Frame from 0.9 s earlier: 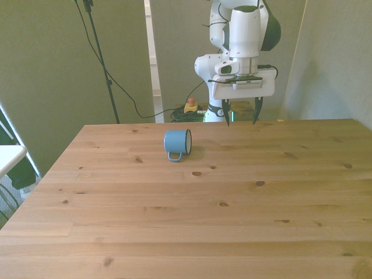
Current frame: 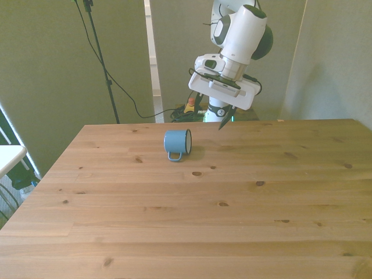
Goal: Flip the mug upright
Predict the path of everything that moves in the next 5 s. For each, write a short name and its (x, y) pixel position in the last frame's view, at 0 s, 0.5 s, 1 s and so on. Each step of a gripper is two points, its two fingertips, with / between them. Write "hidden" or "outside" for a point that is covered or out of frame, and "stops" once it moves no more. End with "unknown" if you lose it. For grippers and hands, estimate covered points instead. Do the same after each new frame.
gripper: (196, 119)/(218, 127) (193, 119)/(213, 133) (189, 117)/(206, 134) (184, 118)/(200, 135) (176, 119)/(191, 137) (172, 122)/(187, 140) (170, 122)/(183, 141) (166, 123)/(179, 142) (167, 124)/(179, 141) (170, 129)/(175, 137) (172, 132)/(173, 133)

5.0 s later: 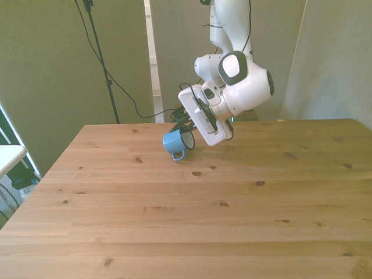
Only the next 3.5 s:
blue enamel mug: (178, 142) (179, 136) (194, 136) (209, 137) (224, 149) (239, 161) (244, 164) (245, 164)
gripper: (172, 132)/(173, 133) (172, 126)/(172, 126) (182, 121)/(182, 121) (196, 131)/(196, 131) (217, 152)/(217, 152) (227, 162)/(227, 162) (228, 165)/(228, 165) (224, 164)/(232, 165)

